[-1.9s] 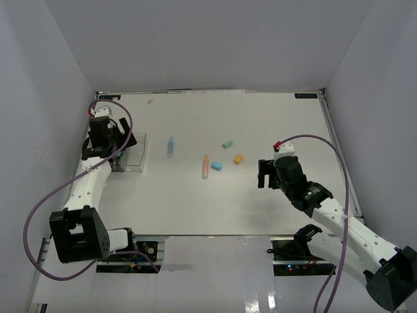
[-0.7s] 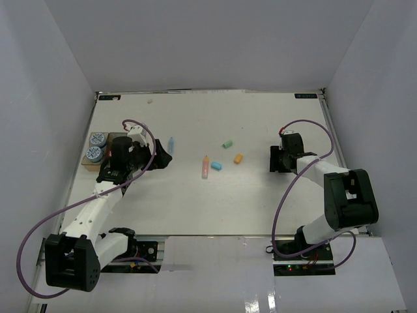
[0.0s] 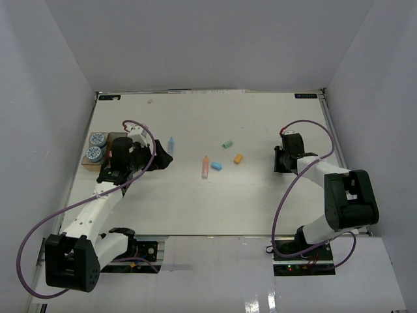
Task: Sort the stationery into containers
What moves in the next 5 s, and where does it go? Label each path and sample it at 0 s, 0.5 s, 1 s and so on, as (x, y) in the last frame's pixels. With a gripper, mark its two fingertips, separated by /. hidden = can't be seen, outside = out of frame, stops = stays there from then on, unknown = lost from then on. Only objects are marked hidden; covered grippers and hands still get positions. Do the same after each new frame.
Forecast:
green highlighter body: hidden (229, 153) (215, 154) (209, 153) (209, 151) (207, 149) hidden hidden hidden hidden hidden
robot's left gripper: (156, 159)/(172, 158) (176, 156)/(188, 154) (198, 153)/(210, 152) (205, 154)/(214, 153) (211, 154)/(216, 154) (209, 153)/(211, 153) (187, 149)/(190, 149) (186, 164)/(188, 165) stops
robot's right gripper: (276, 168)/(281, 168) (243, 163)/(248, 162) (211, 166)/(216, 164) (208, 165)/(213, 163) (207, 164)/(212, 162) (206, 166)/(222, 160) (229, 145)/(249, 144) (222, 140)/(240, 141) (223, 140)/(236, 142) (227, 144)/(235, 145) (231, 146)/(235, 146)

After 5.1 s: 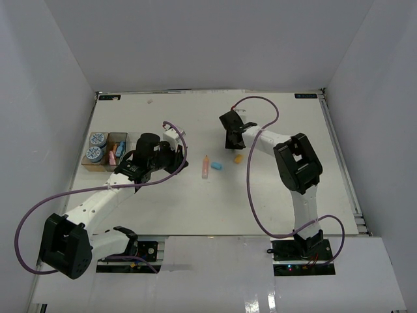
green highlighter cap: hidden hidden (208, 113) (206, 118) (203, 123) (202, 125) (202, 127) (202, 130) (200, 133) (203, 129) (199, 162)
robot's left gripper: (186, 162)/(188, 163) (193, 164)/(195, 165) (209, 154)/(210, 157) (213, 148)/(213, 151) stops
robot's right gripper: (231, 146)/(235, 147) (225, 139)/(229, 139) (208, 114)/(211, 111) (204, 121)/(205, 117) (200, 128)/(200, 123) (200, 130)/(200, 125) (200, 131)/(200, 126) (201, 134)/(200, 129) (200, 142)/(199, 133) (205, 155)/(203, 135) (215, 147)/(221, 126)

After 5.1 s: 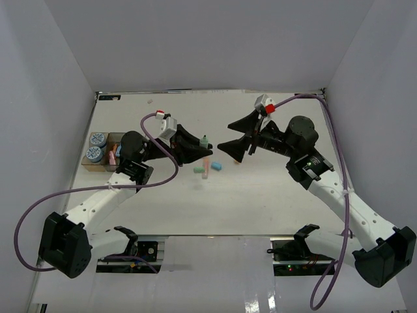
green highlighter body: (204, 143) (185, 139) (159, 141) hidden hidden hidden hidden hidden hidden hidden hidden
green highlighter cap: (199, 170) (177, 204) (165, 232) hidden hidden hidden (160, 233) (161, 234) hidden hidden hidden
robot's left gripper: (213, 147)/(213, 151) (190, 143)/(192, 145) (161, 149)/(164, 150) (150, 146)/(153, 146) (146, 148)/(150, 148) (149, 148)/(152, 148) (153, 147)/(156, 147) (147, 150)/(150, 150) stops
robot's right gripper: (218, 144)/(228, 125) (223, 162)/(236, 153) (196, 203)/(205, 187) (167, 227)/(169, 209) (162, 239)/(163, 221) (165, 237)/(165, 226) (174, 225)/(174, 219) (158, 230)/(164, 212) (155, 237)/(162, 221) (172, 230)/(176, 220) (200, 200)/(205, 188)

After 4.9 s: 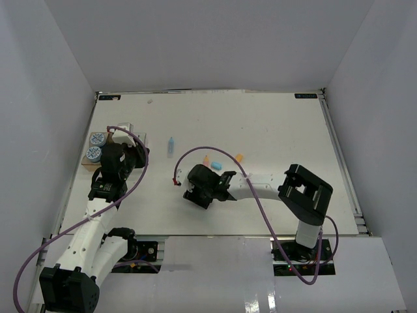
robot's right gripper: (198, 203)/(202, 193) (204, 200)/(211, 185) (213, 193)/(222, 179) (217, 192)/(227, 179) (210, 200)/(219, 187) (208, 196)/(218, 183) (213, 188)/(224, 176) (208, 181)/(219, 170) (201, 175)/(213, 165) (196, 179)/(209, 169) (200, 184)/(212, 174)

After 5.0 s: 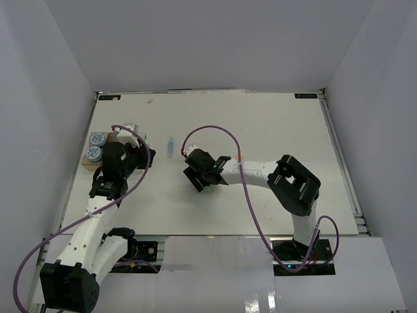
green highlighter body: (147, 143) (148, 143) (148, 143) (149, 144) (149, 144) (154, 144) (177, 140) (186, 138) (183, 138) stops
green highlighter cap: (205, 188) (207, 189) (208, 188) (207, 189) (207, 189) (208, 185) hidden hidden (187, 119) hidden hidden
robot's left gripper: (151, 151)/(154, 151) (152, 151)/(155, 151) (152, 151)/(155, 151) (152, 151)/(155, 151) (153, 151)/(156, 151) (156, 151)/(159, 151) (182, 146)/(184, 148) (194, 145)/(195, 147) (190, 143)/(192, 145) stops
robot's right gripper: (199, 184)/(211, 173) (201, 185)/(214, 175) (203, 187)/(215, 182) (200, 184)/(210, 182) (203, 187)/(210, 185) (204, 185)/(209, 184) (203, 121)/(209, 120) (197, 97)/(203, 95) (182, 112)/(188, 110) (178, 123)/(184, 120) (178, 125)/(184, 122)

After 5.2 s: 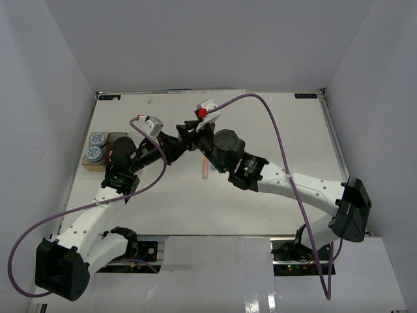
green highlighter body: (180, 138) (180, 138) (183, 137) (185, 134) (185, 132) (178, 132) (170, 132) hidden hidden hidden hidden
green highlighter cap: hidden hidden (184, 126) hidden hidden (179, 125) (171, 126) hidden hidden hidden hidden
robot's left gripper: (188, 141)/(190, 143) (189, 141)/(191, 143) (190, 139)/(192, 141) (193, 139)/(194, 141) (193, 136)/(195, 138) (184, 136)/(186, 138) (146, 144)/(149, 144) (135, 151)/(139, 151) (129, 149)/(144, 148) (129, 141)/(148, 137) (137, 144)/(154, 141)
robot's right gripper: (178, 125)/(184, 122) (178, 126)/(183, 123) (181, 126)/(186, 124) (183, 128)/(189, 126) (184, 126)/(190, 124) (191, 145)/(213, 134) (218, 161)/(239, 149) (223, 182)/(241, 169) (224, 179)/(242, 168) (206, 172)/(224, 165) (199, 180)/(212, 176)

